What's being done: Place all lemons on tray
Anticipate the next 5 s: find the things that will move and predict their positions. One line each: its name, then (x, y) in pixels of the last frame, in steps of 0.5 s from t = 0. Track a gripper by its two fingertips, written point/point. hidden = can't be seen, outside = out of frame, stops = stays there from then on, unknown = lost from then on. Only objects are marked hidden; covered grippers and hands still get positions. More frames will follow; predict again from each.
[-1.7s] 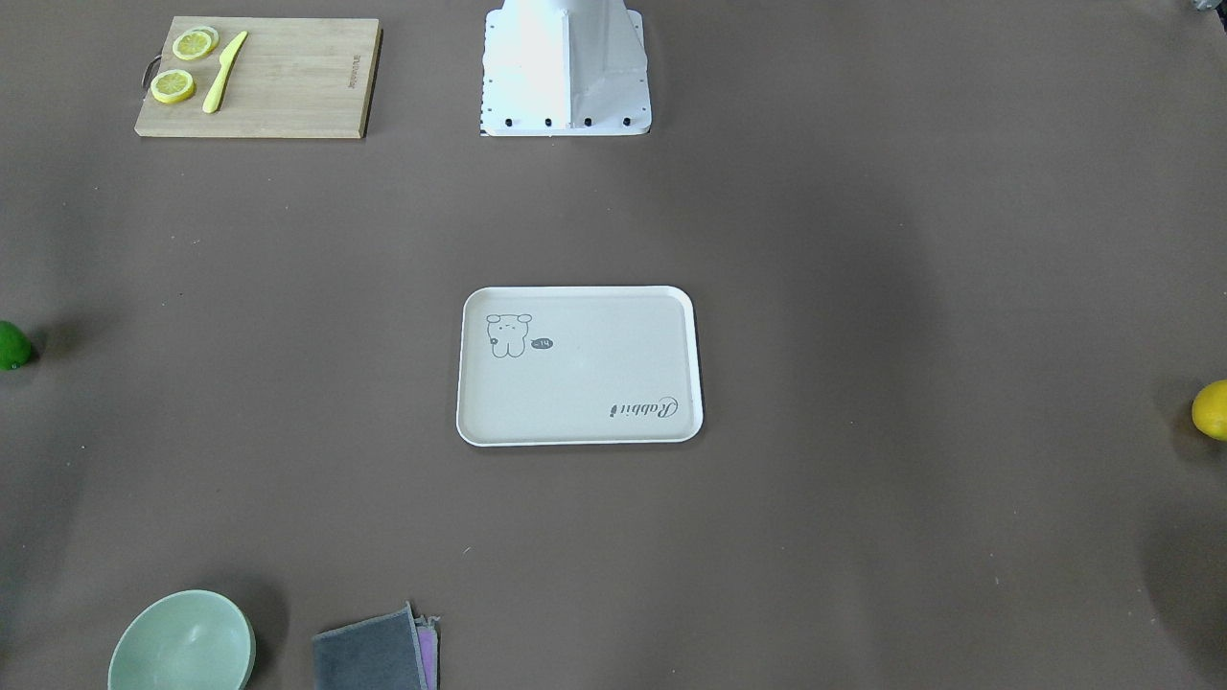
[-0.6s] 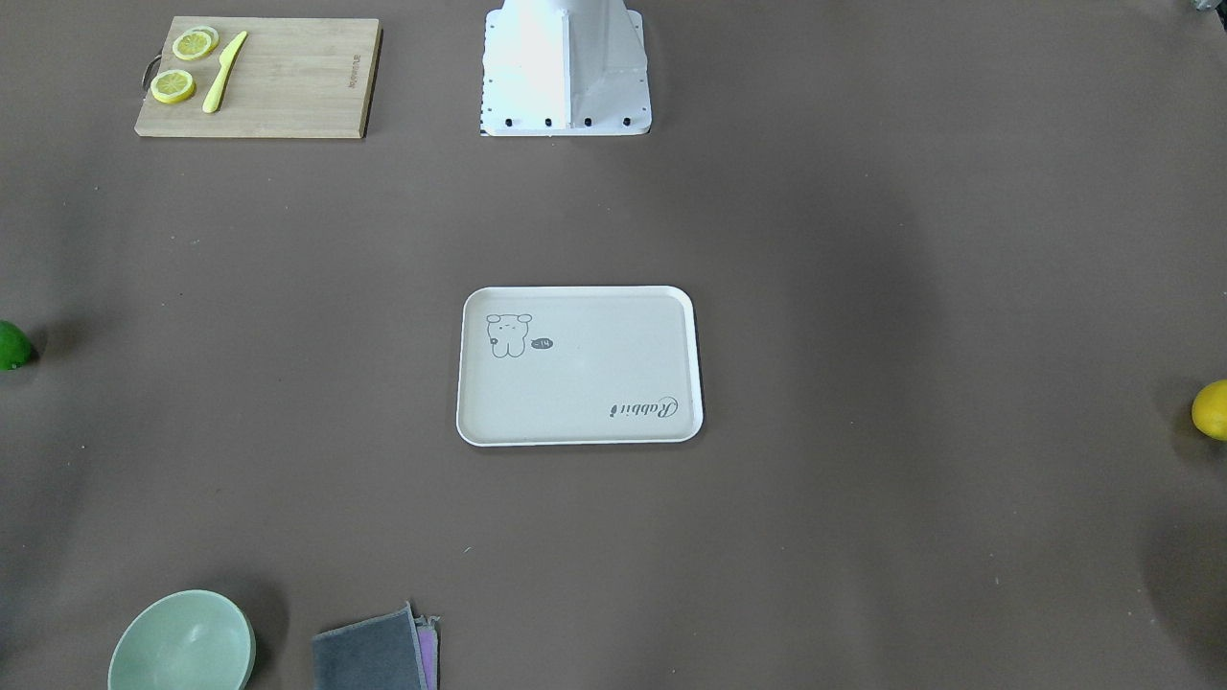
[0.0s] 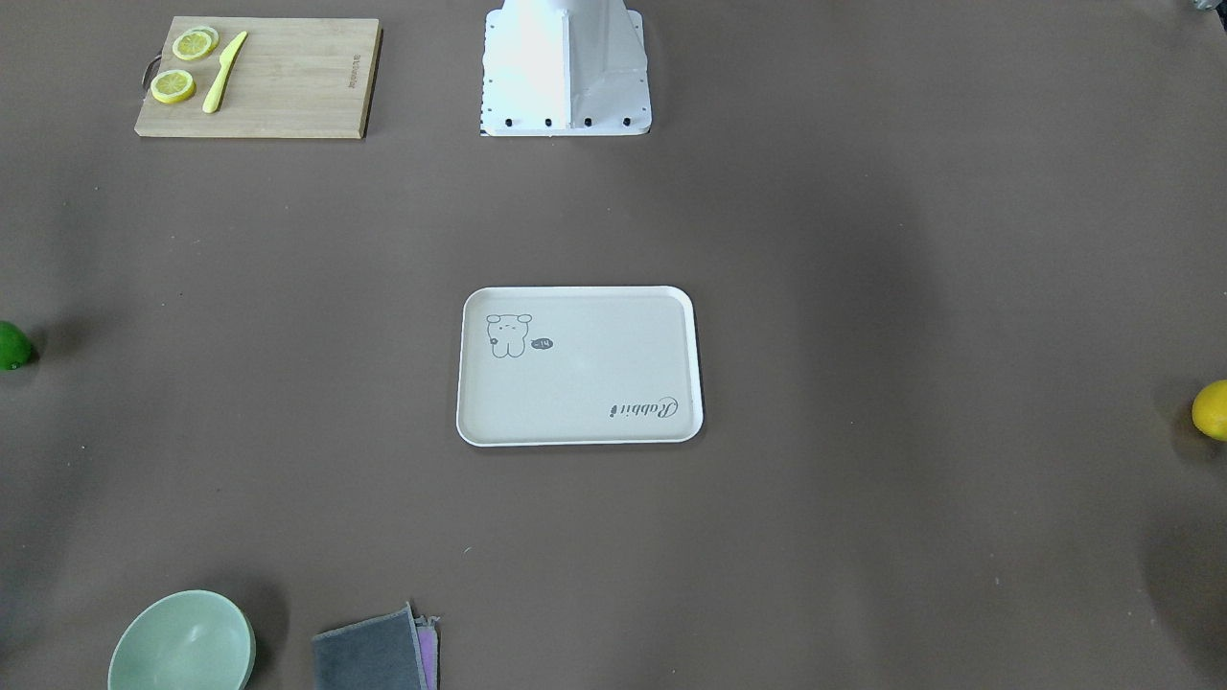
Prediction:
robot's left gripper: outside outside outside outside/(1185, 376) outside/(1198, 383) outside/(1208, 378) outside/(1225, 380) outside/(1224, 383) outside/(1203, 394) stops
robot's right gripper: outside outside (2, 279)/outside (24, 280)/outside (63, 286)/outside (91, 292)/(6, 304) (95, 292)/(11, 304) (98, 292)/(15, 303) (100, 293)/(17, 305) (103, 295)/(20, 307) (106, 301)/(23, 313)

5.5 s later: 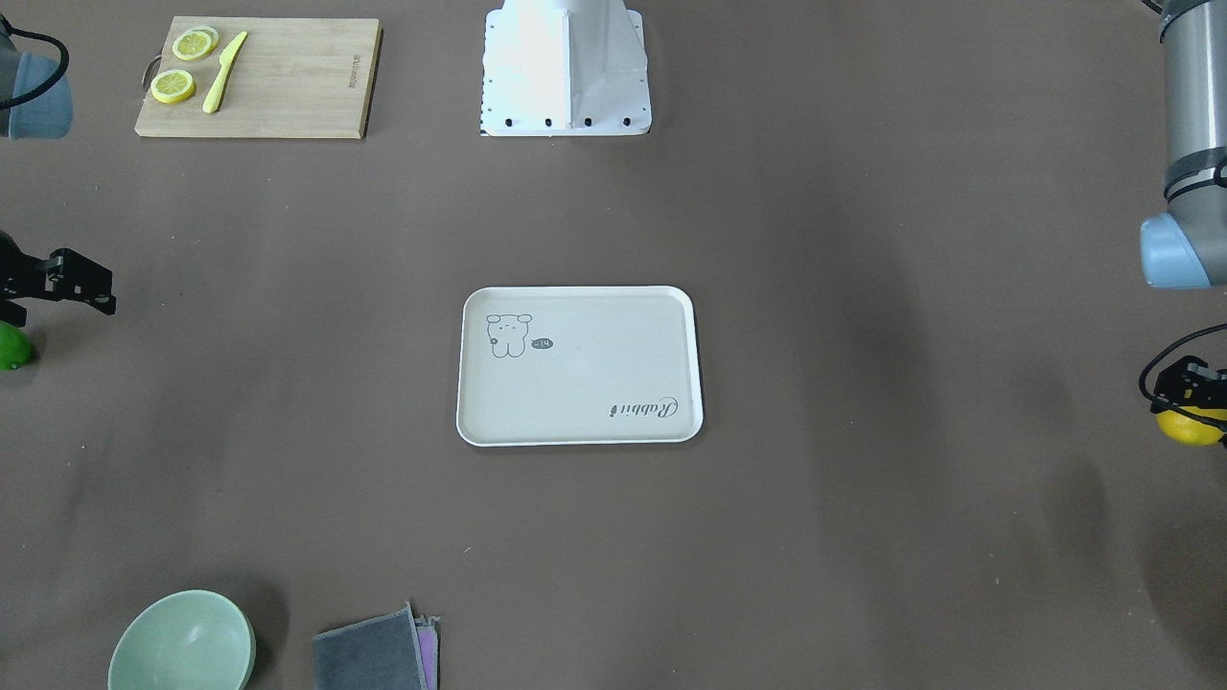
yellow lemon: (1191, 418) (1020, 390) (849, 362) (702, 335) (661, 313) (658, 318) (655, 322) stops
robot's left gripper: (1212, 433)/(1157, 407) (1041, 401)/(992, 391) (854, 369)/(810, 370) (714, 333)/(671, 339) (688, 313)/(641, 318) (702, 308)/(642, 314) (803, 336)/(744, 344) (964, 391)/(904, 387) (1020, 399)/(957, 388) stops
robot's right gripper: (110, 306)/(27, 317) (120, 308)/(37, 319) (130, 308)/(48, 318) (135, 307)/(53, 316) (140, 309)/(58, 317) (143, 309)/(62, 318) (154, 306)/(73, 314) (176, 291)/(95, 299) (184, 280)/(102, 301) (142, 274)/(66, 312) (50, 276)/outside

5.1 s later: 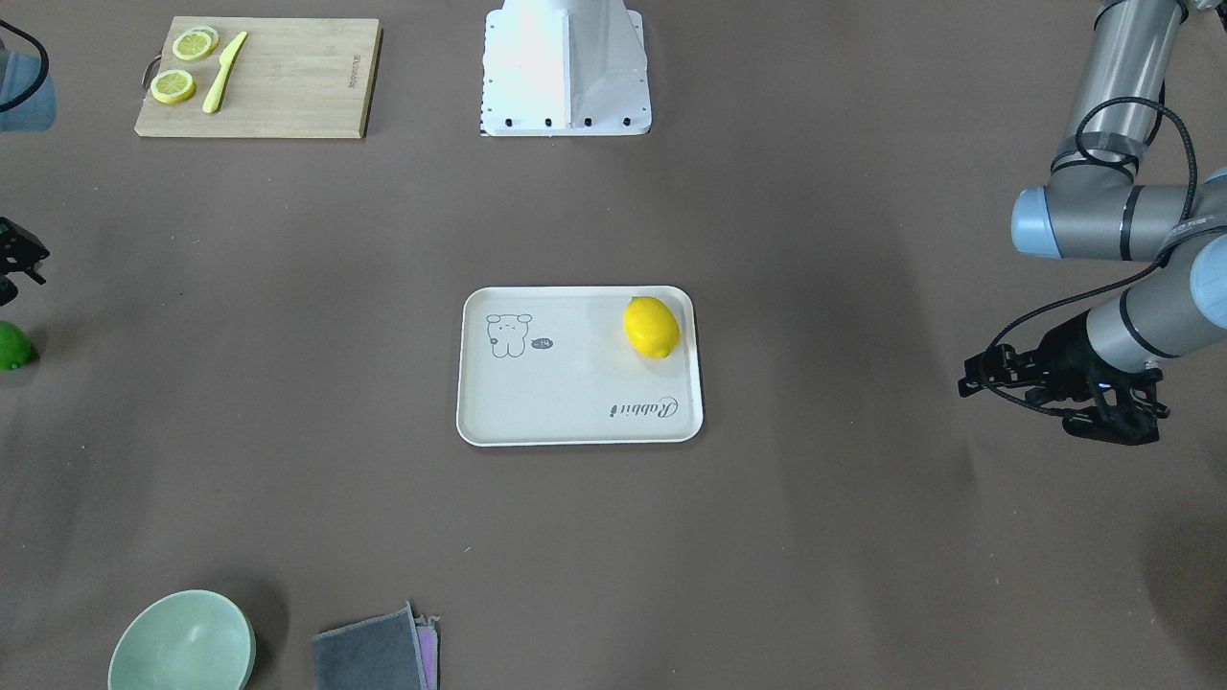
green lime: (8, 345) (8, 345) (8, 345) (8, 345) (16, 350) (41, 366) (162, 373) (362, 351) (488, 324) (523, 333) (535, 340)
robot's right gripper: (38, 277)/outside (1, 299)/outside (8, 314)/outside (26, 319)/outside (31, 324)/outside (45, 345)/(2, 366) (161, 367)/(117, 381) (383, 341)/(341, 346) (522, 315)/(482, 316) (550, 327)/(485, 328) (534, 341)/(463, 342)

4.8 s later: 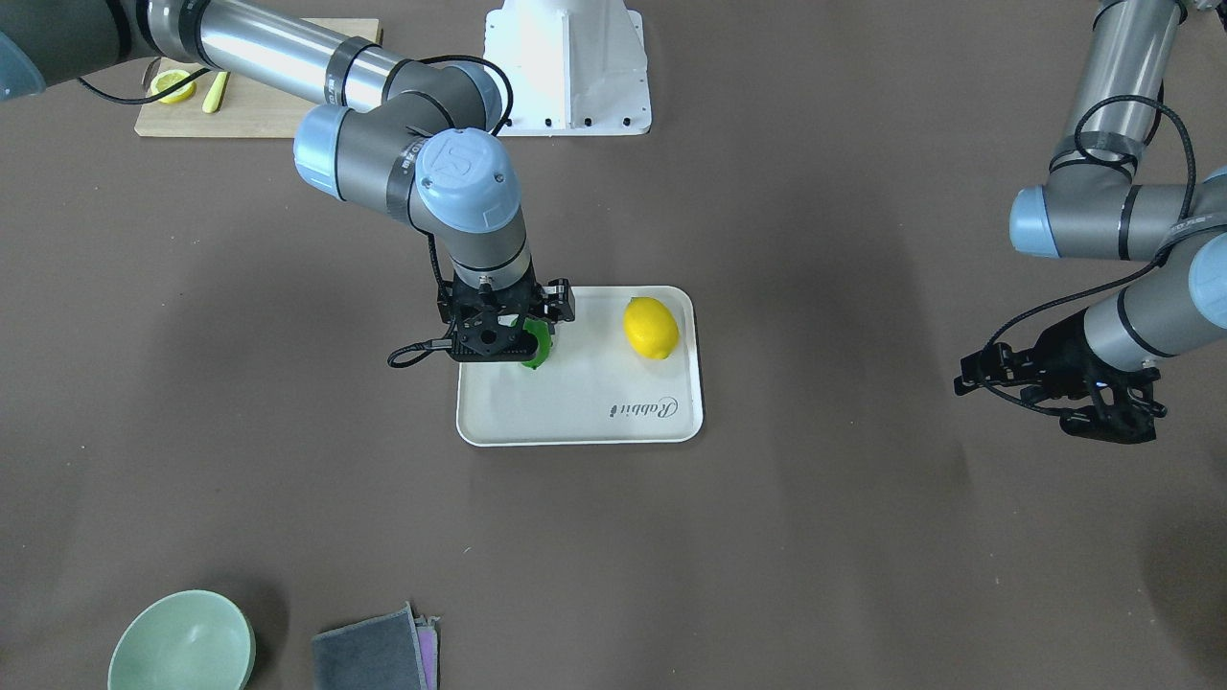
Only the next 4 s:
robot's left gripper: (1020, 396)/(958, 385) (1044, 400)/(982, 390) (1156, 407)/(1089, 394) outside/(1225, 372) outside outside stops
robot's right gripper: (550, 331)/(480, 332) (459, 361)/(385, 364) (219, 352)/(133, 366) outside outside outside outside outside outside

